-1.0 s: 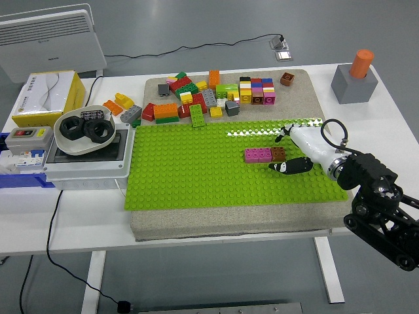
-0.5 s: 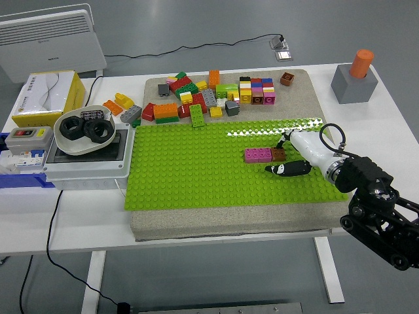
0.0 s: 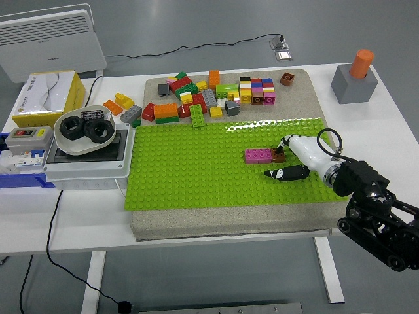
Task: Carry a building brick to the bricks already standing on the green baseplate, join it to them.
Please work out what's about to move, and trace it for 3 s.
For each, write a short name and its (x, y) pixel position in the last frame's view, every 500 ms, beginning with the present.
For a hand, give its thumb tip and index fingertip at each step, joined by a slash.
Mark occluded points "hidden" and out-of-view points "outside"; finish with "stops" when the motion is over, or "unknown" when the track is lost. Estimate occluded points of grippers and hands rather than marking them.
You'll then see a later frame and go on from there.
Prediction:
white and black robot hand: (264, 173)/(277, 152) (266, 165)/(278, 145) (281, 126)/(294, 111) (327, 103)/(340, 91) (340, 105)/(356, 91) (349, 104)/(365, 87) (368, 106)/(382, 85)

